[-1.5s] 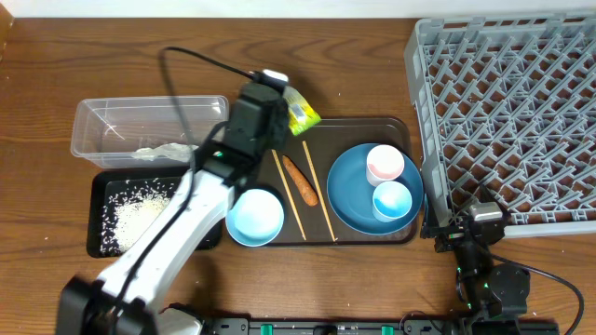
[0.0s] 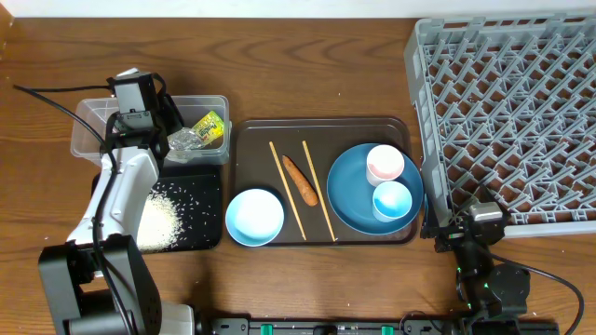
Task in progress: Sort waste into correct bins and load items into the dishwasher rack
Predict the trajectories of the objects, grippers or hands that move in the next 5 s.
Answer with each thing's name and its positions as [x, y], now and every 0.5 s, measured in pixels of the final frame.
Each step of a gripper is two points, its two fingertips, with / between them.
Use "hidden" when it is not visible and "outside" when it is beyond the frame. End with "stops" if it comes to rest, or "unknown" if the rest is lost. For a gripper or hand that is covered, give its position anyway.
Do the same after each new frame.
robot's left gripper: [135, 123]/[164, 109] [143, 128]/[186, 108] [228, 198]/[273, 185] [240, 202]/[285, 187] [230, 206]/[276, 191] [193, 200]/[237, 178] [182, 209]/[226, 184] [181, 208]/[225, 184] [181, 209]/[225, 184] [181, 209]/[225, 184] [184, 207]/[226, 179]
robot's right gripper: [425, 194]/[477, 187] [425, 194]/[477, 186] [425, 194]/[477, 187] [425, 194]/[477, 187] [425, 194]/[477, 186] [425, 194]/[477, 187] [425, 194]/[477, 187] [425, 193]/[474, 187] [433, 193]/[487, 182] [428, 187]/[481, 174] [421, 210]/[471, 200]

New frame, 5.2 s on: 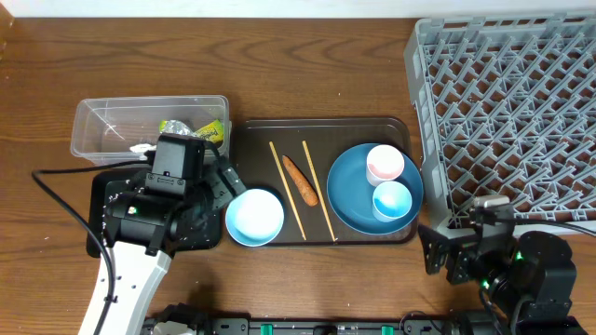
robot's left gripper: [196, 206]/[235, 177] [259, 197]/[295, 182] [276, 184]/[303, 172] [280, 179]/[305, 166] [283, 180]/[307, 167] [285, 185]/[309, 174] [291, 183]/[314, 173] [288, 182]/[310, 172] [286, 184]/[308, 174] [287, 184]/[307, 175] [292, 182]/[302, 177]

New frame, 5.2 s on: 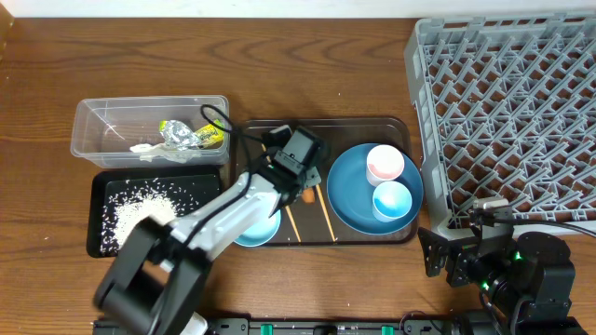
orange carrot: [298, 179] [251, 158] [166, 175] [169, 196] [175, 198] [175, 198] hidden [175, 198] stops
robot's left gripper: [294, 174]/[303, 170] [247, 152]/[255, 146] [159, 179]/[164, 170] [161, 208]/[165, 199] [155, 214]/[169, 190] [164, 203]/[183, 180] [247, 198]/[272, 189] [294, 198]/[320, 196] [254, 185]/[285, 184] [245, 201]/[273, 201] [258, 218]/[286, 218]

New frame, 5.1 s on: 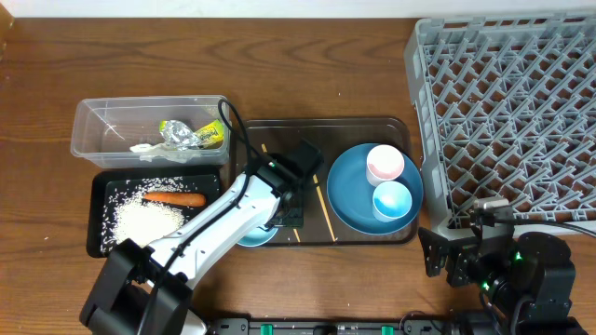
grey dishwasher rack: [509, 125] [509, 125] [509, 125] [509, 125] [509, 125] [509, 125] [509, 129] [509, 135] [509, 142] [509, 152] [509, 162]
robot's left gripper: [259, 218]/[286, 218] [254, 174]/[292, 170] [231, 166]/[285, 159] stops
robot's right gripper: [419, 229]/[467, 222] [419, 229]/[467, 222] [415, 226]/[460, 218] [422, 172]/[472, 171] [449, 140]/[466, 139] [435, 151]/[453, 150] [432, 172]/[442, 172] [440, 183]/[441, 183] [437, 193]/[439, 193] [440, 205]/[442, 205] [436, 214]/[437, 214]

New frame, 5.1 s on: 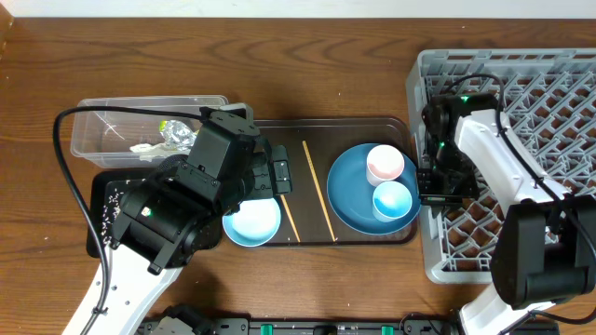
robot's left gripper: [231, 166]/[284, 159] [231, 166]/[284, 159] [231, 166]/[284, 159] [231, 166]/[284, 159] [231, 166]/[284, 159] [231, 166]/[284, 159] [231, 166]/[284, 159] [231, 166]/[284, 159] [248, 151]/[300, 143] [312, 170]/[352, 170] [334, 160]/[370, 160]
robot's right gripper: [435, 217]/[437, 217] [437, 221]/[439, 221] [434, 225]/[443, 225] [433, 218]/[445, 220] [417, 147]/[466, 154] [399, 150]/[434, 149] [369, 167]/[393, 161] [371, 157]/[414, 146] [417, 135]/[468, 131] stops

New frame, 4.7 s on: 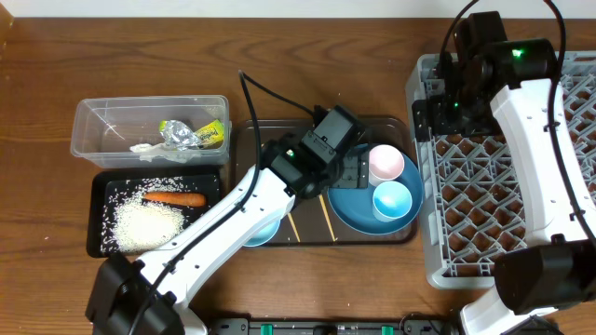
pink cup: [385, 165] [385, 165] [384, 165] [383, 165] [382, 165] [367, 139] [349, 133] [355, 159] [352, 168] [351, 174] [351, 175]
robot's left gripper: [322, 167]/[362, 167] [340, 161]/[372, 160] [349, 159]/[375, 158] [356, 164]/[380, 164] [361, 167]/[371, 166] [354, 143]/[355, 143] [316, 127]/[319, 127] [340, 150]/[342, 150] [341, 159]/[342, 159] [336, 163]/[338, 163] [337, 164]/[339, 164]
robot's right gripper: [417, 135]/[468, 131] [417, 135]/[468, 131] [417, 135]/[468, 131] [417, 135]/[468, 131] [417, 135]/[468, 131] [417, 135]/[468, 131] [417, 135]/[468, 131] [415, 123]/[466, 119] [396, 132]/[443, 134] [392, 148]/[433, 148] [398, 161]/[432, 161]

